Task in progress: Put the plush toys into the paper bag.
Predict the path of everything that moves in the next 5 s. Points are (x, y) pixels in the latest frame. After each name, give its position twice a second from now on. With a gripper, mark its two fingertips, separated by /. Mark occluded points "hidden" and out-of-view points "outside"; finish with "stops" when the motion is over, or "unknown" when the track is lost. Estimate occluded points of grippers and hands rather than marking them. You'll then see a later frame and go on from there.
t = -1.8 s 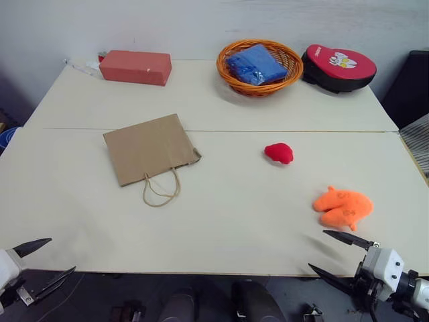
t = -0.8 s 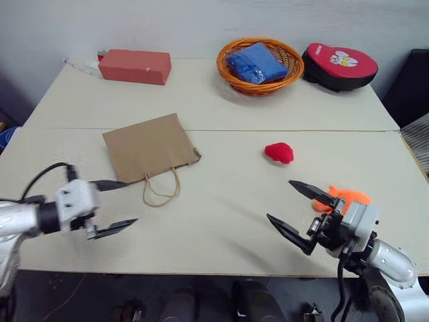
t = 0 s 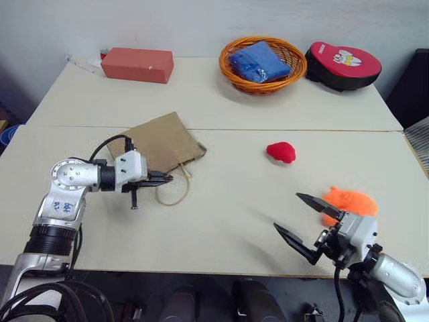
brown paper bag: (156, 148) (192, 173) (206, 183) (206, 182) (205, 180) (207, 180) (210, 183) (208, 187) (206, 188) (206, 187) (201, 186)
orange plush toy: (344, 207) (344, 207) (344, 207) (344, 207) (344, 207) (344, 207) (344, 207) (344, 207) (343, 206) (337, 202) (293, 194)
left gripper: (173, 176)/(173, 179) (216, 168)/(216, 171) (234, 167)/(233, 169) (236, 162)/(235, 164) (227, 132)/(226, 136) (224, 140)/(224, 143) (224, 151)/(223, 154) (222, 157)/(222, 160) stops
right gripper: (296, 193)/(273, 223) (281, 193)/(273, 204) (247, 188)/(245, 191) (216, 186)/(215, 190) (201, 188)/(200, 193) (217, 177)/(212, 192) (308, 186)/(289, 209) (394, 217)/(363, 243) (380, 210)/(358, 235) (340, 191)/(334, 208) (296, 186)/(295, 195)

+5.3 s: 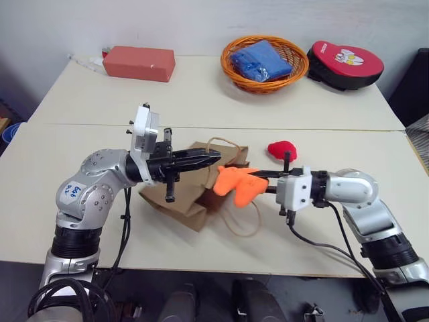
brown paper bag: (194, 184) (195, 184) (187, 187) (186, 188) (188, 187) (187, 188) (185, 191) (181, 191) (176, 193) (170, 193) (170, 191)
orange plush toy: (240, 185) (218, 186) (203, 191) (213, 189) (219, 191) (218, 191) (216, 193) (211, 195) (205, 202) (198, 206) (194, 207)
red plush toy: (280, 153) (278, 149) (278, 149) (278, 149) (278, 149) (278, 149) (276, 149) (271, 149) (223, 176) (214, 180) (229, 195)
left gripper: (221, 154)/(221, 157) (222, 156)/(222, 160) (224, 157)/(224, 160) (221, 158)/(221, 162) (220, 158)/(220, 162) (219, 157)/(219, 160) (208, 158)/(208, 161) (189, 158)/(189, 161) (185, 158)/(185, 161) (187, 156)/(187, 160) (189, 156)/(189, 159)
right gripper: (245, 173)/(244, 186) (219, 172)/(217, 183) (202, 179)/(202, 191) (221, 166)/(223, 195) (293, 171)/(284, 202) (335, 171)/(312, 191) (291, 138)/(275, 154) (270, 146)/(267, 152) (222, 172)/(221, 180) (213, 176)/(212, 184) (228, 191)/(227, 199)

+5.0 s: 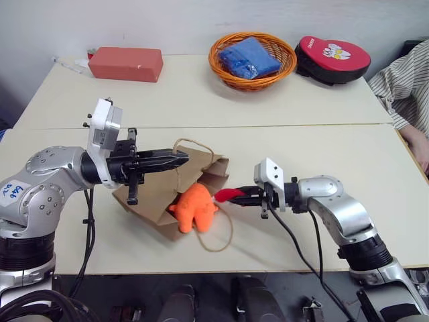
brown paper bag: (170, 191) (171, 185) (165, 187) (166, 188) (167, 188) (167, 187) (163, 185) (161, 187) (164, 184) (165, 179) (165, 179)
orange plush toy: (194, 207) (178, 207) (184, 204) (196, 209) (199, 206) (200, 203) (192, 202) (193, 201) (186, 200) (172, 197) (171, 193)
red plush toy: (229, 195) (206, 195) (199, 175) (192, 180) (193, 180) (192, 180) (185, 179) (183, 180) (181, 178) hidden hidden
right gripper: (228, 191)/(227, 199) (204, 191)/(203, 199) (191, 172)/(188, 179) (193, 161)/(184, 184) (209, 180)/(205, 191) (216, 194)/(216, 197) (189, 192)/(189, 194) (197, 188)/(197, 191) (198, 204)/(198, 207) (175, 198)/(175, 201) (181, 186)/(180, 196)

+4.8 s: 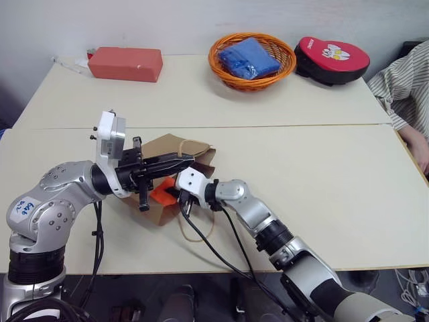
brown paper bag: (166, 178) (165, 179) (166, 179) (158, 175) (156, 178) (156, 182) (157, 183) (200, 160) (227, 150) (230, 153) (233, 154)
orange plush toy: (165, 193) (179, 193) (181, 191) (176, 186) (176, 187) (177, 189) (178, 190) (210, 166) (229, 156) (233, 159) (235, 161)
red plush toy: hidden hidden hidden hidden hidden hidden hidden (214, 142) (230, 138) (235, 139) (239, 140)
left gripper: (195, 158)/(195, 161) (192, 158)/(191, 161) (192, 159)/(192, 162) (194, 158)/(193, 162) (193, 158)/(193, 161) (193, 157)/(192, 160) (193, 156)/(192, 160) (194, 127)/(194, 131) (193, 115)/(195, 121) (196, 123)/(201, 134) (190, 130)/(200, 151)
right gripper: (165, 189)/(165, 192) (206, 181)/(203, 203) (261, 201)/(252, 211) (224, 197)/(222, 200) (217, 195)/(216, 197) (218, 194)/(217, 195) (208, 194)/(208, 195) (244, 127)/(244, 130) (260, 107)/(258, 110) (263, 128)/(259, 131) (274, 143)/(268, 150)

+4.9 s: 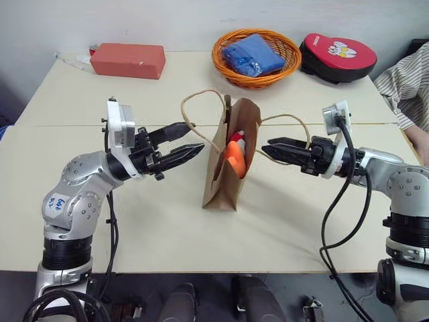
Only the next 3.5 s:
brown paper bag: (231, 154) (238, 154) (241, 154) (237, 152) (232, 150) (228, 167) (225, 184) (225, 188)
orange plush toy: (234, 161) (240, 161) (243, 161) (238, 159) (229, 156) (223, 171) (219, 186) (219, 190)
red plush toy: (237, 140) (244, 140) (247, 141) (246, 141) (243, 140) hidden hidden hidden
left gripper: (195, 125)/(204, 144) (170, 153)/(183, 178) (177, 163)/(196, 189) (199, 161)/(222, 186) (207, 159)/(227, 177) (200, 171)/(207, 178) (188, 180)/(190, 183) (184, 180)/(186, 184)
right gripper: (267, 141)/(261, 148) (301, 150)/(295, 161) (282, 171)/(279, 178) (240, 190)/(239, 192) (223, 194)/(222, 196) (250, 195)/(250, 197) (296, 199)/(295, 201) (312, 201)/(312, 203)

